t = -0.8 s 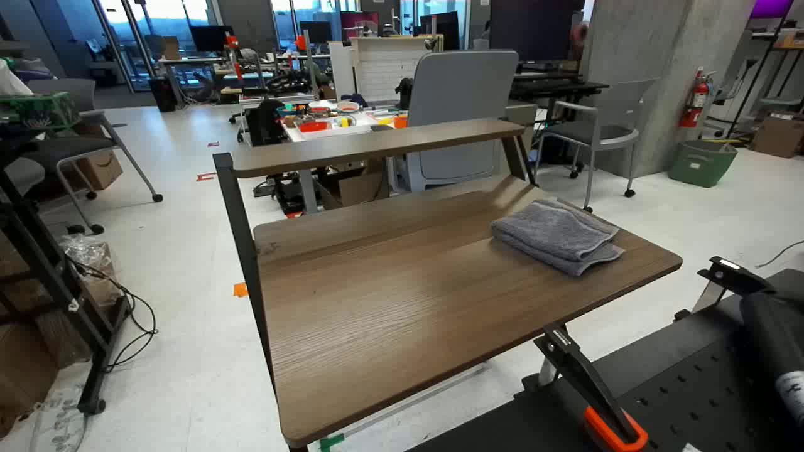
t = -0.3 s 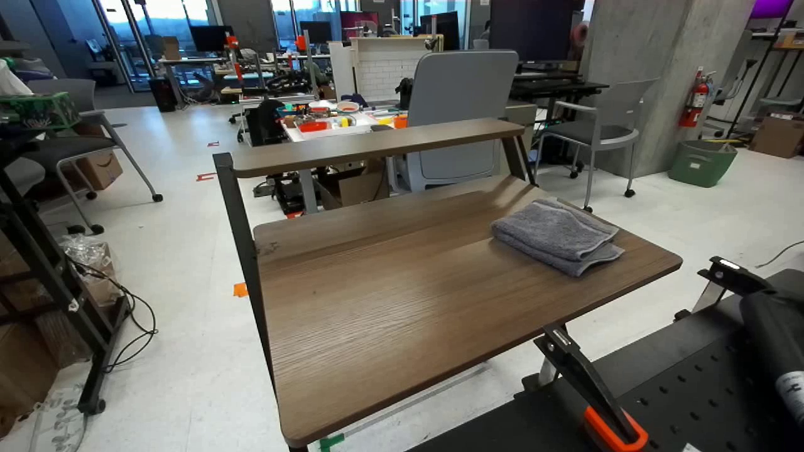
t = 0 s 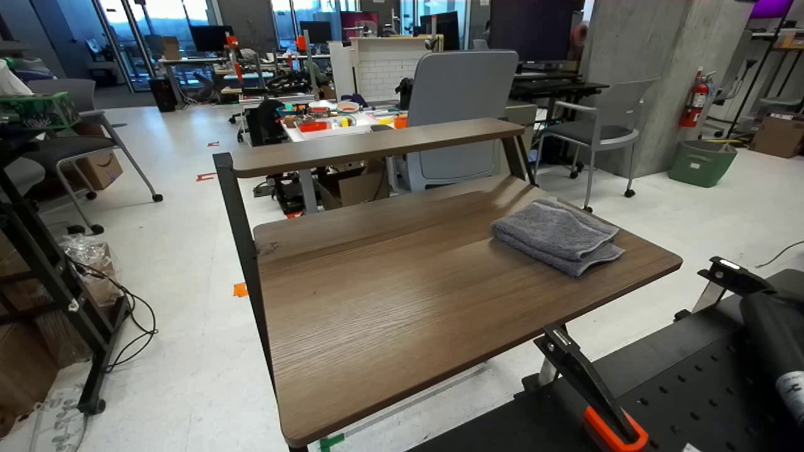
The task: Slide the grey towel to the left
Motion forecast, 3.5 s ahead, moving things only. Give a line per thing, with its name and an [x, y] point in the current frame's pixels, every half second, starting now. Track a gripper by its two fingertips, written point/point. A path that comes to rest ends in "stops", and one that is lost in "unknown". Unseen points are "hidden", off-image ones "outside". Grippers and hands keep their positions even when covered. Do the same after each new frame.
grey folded towel: [558, 235] [558, 235] [558, 235] [558, 235] [558, 236] [526, 233] [467, 227] [446, 224]
gripper: outside [658, 99]/[593, 90] [607, 174]/[553, 169] [587, 209]/[538, 206] [584, 234]/[535, 232] [552, 233]/[506, 232] [492, 228]/[448, 227] [464, 224]/[421, 221]

